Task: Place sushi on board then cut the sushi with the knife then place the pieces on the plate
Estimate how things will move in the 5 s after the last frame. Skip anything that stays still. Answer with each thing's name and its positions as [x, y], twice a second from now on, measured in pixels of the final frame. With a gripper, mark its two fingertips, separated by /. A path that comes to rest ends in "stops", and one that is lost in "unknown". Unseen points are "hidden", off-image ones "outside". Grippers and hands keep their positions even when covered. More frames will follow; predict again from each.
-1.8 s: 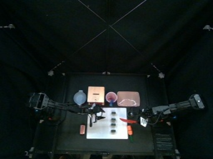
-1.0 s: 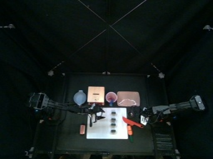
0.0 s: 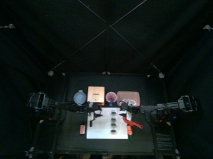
dark sushi roll piece: [113, 113] [113, 113] [114, 113] [114, 110] [117, 106] [120, 101] [122, 99] stops
dark sushi roll piece: [113, 120] [113, 120] [113, 120] [113, 120] [113, 120] [113, 120] [113, 120] [113, 120] [113, 120] [115, 117] [122, 105]
right gripper: [119, 109]/[119, 115] [115, 110]/[115, 115] [112, 111]/[112, 114] [113, 109]/[112, 112] [116, 104]/[116, 107] [120, 100]/[119, 103] [121, 100]/[119, 103] [117, 107]/[117, 110] [114, 114]/[114, 117] [113, 116]/[113, 119] [121, 104]/[120, 106]

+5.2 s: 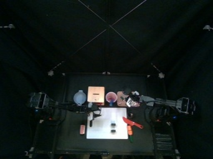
dark sushi roll piece: [113, 124] [113, 124] [113, 124] [113, 124] [113, 124] [113, 124] [116, 119] [122, 110] [130, 102] [133, 100] [133, 100]
right gripper: [126, 97]/[124, 100] [127, 97]/[125, 99] [124, 101]/[122, 105] [117, 112]/[117, 116] [114, 119]/[114, 124] [113, 122]/[113, 126] [115, 117]/[115, 120] [121, 109]/[120, 111] [130, 100]/[129, 103] [133, 98]/[130, 102] [126, 108]/[125, 113]

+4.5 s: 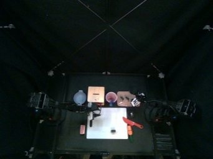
dark sushi roll piece: [113, 131] [113, 131] [113, 131] [113, 131] [113, 131] [114, 131] [114, 131] [115, 131] [119, 123] [129, 102] [131, 96]
right gripper: [133, 98]/[130, 102] [126, 108]/[125, 113] [119, 119]/[119, 124] [114, 126]/[115, 131] [113, 128]/[114, 133] [112, 129]/[113, 134] [113, 130]/[113, 134] [113, 130]/[114, 133] [117, 122]/[118, 124] [128, 101]/[127, 103] [131, 94]/[129, 96]

